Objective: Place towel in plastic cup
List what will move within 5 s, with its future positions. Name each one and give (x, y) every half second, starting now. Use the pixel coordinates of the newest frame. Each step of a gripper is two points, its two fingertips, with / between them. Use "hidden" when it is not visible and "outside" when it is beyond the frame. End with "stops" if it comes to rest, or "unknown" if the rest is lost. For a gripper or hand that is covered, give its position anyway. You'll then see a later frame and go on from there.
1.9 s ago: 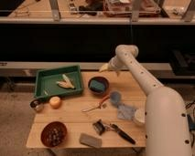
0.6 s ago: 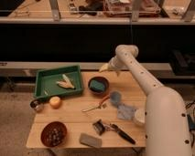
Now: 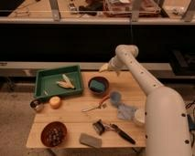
robot's right gripper: (116, 74)/(100, 71) (116, 74)/(100, 71) (117, 68)/(100, 66) (124, 67)/(104, 66) (132, 73)/(112, 72) (132, 73)/(112, 72) (133, 78)/(114, 80) (133, 80)/(115, 82) (134, 83)/(115, 86) (135, 95)/(118, 99) (134, 98)/(118, 102)

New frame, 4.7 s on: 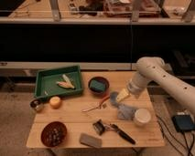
light blue towel: (127, 112) (127, 112) (127, 112) (127, 112) (127, 112) (127, 112) (127, 113) (127, 113) (126, 113) (126, 106) (126, 97)
robot's right gripper: (134, 97)/(117, 102) (133, 98)/(117, 103) (132, 105)/(116, 112) (131, 107)/(116, 114) (131, 105)/(116, 115) (130, 104)/(117, 114) (129, 107)/(116, 117) (126, 110)/(118, 116) (123, 113)/(122, 113) (124, 107)/(123, 108) (127, 93)/(126, 93)

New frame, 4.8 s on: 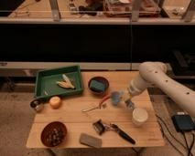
light blue towel: (126, 100) (126, 93) (126, 86) (126, 79) (119, 87) (113, 93) (114, 92) (114, 90) (115, 89) (116, 89) (115, 90)
robot's right gripper: (125, 99)/(124, 99) (128, 83)/(127, 83) (125, 79)/(124, 79) (125, 79)/(124, 79) (118, 86)/(118, 86) (110, 94)/(110, 94) (111, 92)/(111, 92) (111, 90)/(111, 90) (113, 87)/(113, 88) (114, 87)/(114, 88) (113, 88)/(113, 92)

